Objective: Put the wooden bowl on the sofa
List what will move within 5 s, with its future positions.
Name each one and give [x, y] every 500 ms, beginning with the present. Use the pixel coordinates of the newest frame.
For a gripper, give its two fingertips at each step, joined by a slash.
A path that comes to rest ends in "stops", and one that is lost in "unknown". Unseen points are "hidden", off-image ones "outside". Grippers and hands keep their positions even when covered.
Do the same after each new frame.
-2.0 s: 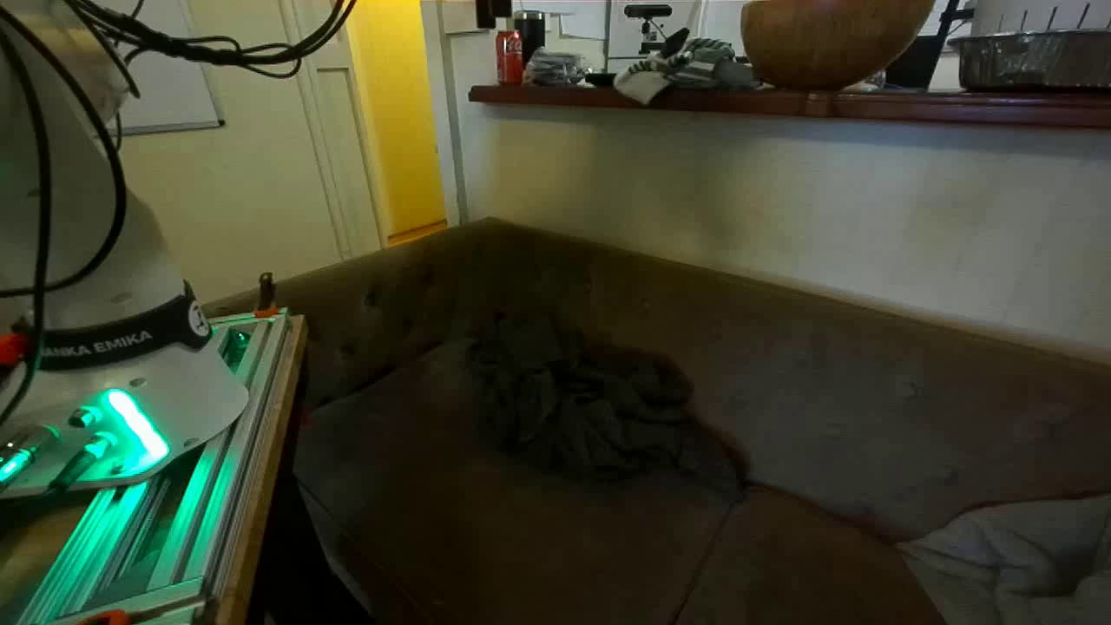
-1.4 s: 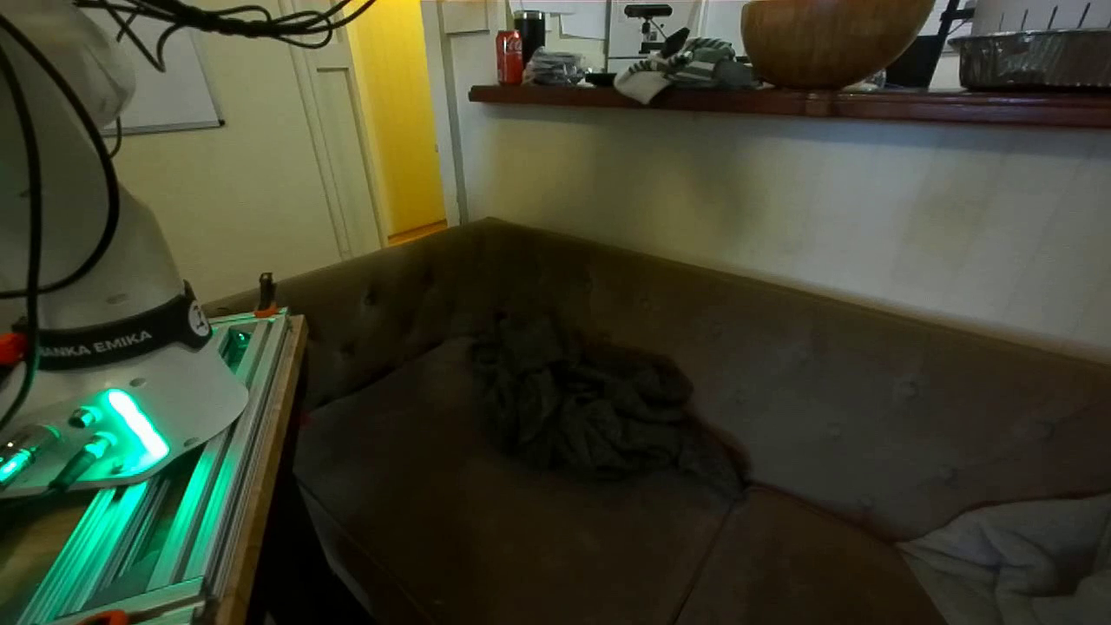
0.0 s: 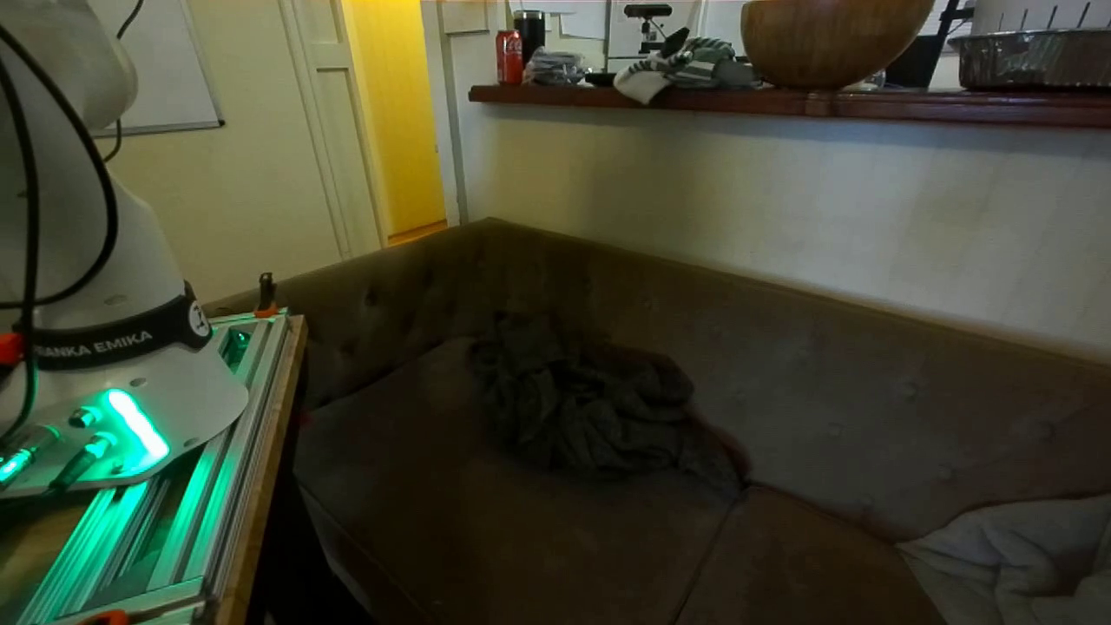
wooden bowl: [837, 33] [837, 33] [837, 33] [837, 33] [837, 33] [837, 33] [837, 33] [832, 26] hidden hidden [796, 7]
gripper: outside outside outside outside outside [797, 19]/outside [799, 24]/[810, 6] [796, 14]/[803, 3] outside outside outside

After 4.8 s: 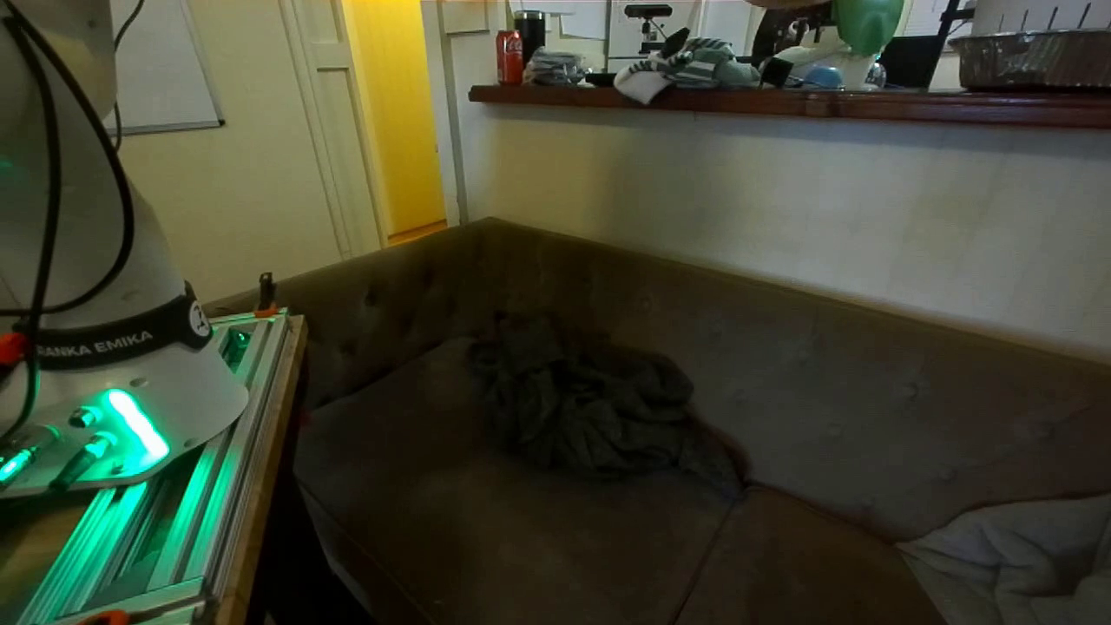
wooden bowl: [799, 0] [792, 18] [723, 82] [655, 156] [732, 189] [766, 258] [709, 382] [685, 420] [716, 470] [748, 471] [776, 464]
paperback book: hidden hidden hidden hidden [730, 193] [759, 262] [706, 391] [685, 434] [716, 484] [750, 483] [779, 474]
gripper: outside outside [643, 35]/[661, 25] [531, 91]/[548, 84] [616, 117]/[635, 109] [680, 199]/[698, 194] [638, 311]/[653, 314] [617, 344]/[632, 348] [638, 378]/[652, 381] [674, 396]/[689, 396] [679, 387]/[694, 385]

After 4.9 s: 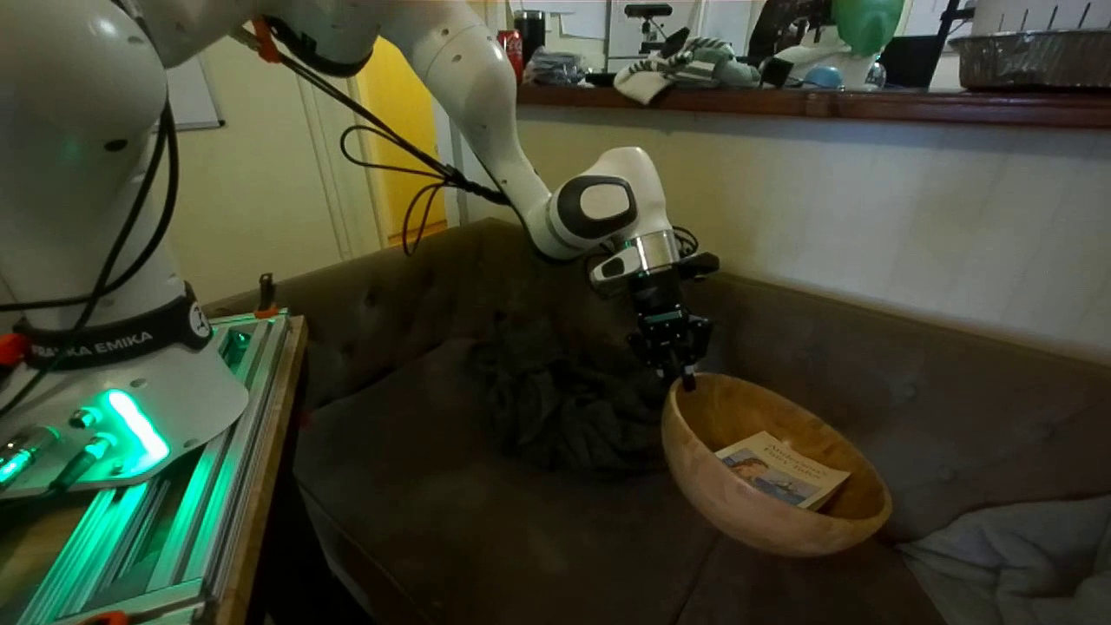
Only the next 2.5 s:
wooden bowl: [774, 465] [784, 459] [761, 466] [742, 476] [734, 488] [726, 500]
paperback book: [778, 476] [789, 466] [766, 475] [745, 487] [737, 499] [728, 512]
gripper: [677, 388]/[691, 386] [687, 392]/[701, 389] [687, 391]/[701, 388] [656, 407]/[668, 406] [650, 378]/[683, 366] [655, 398]/[704, 385]

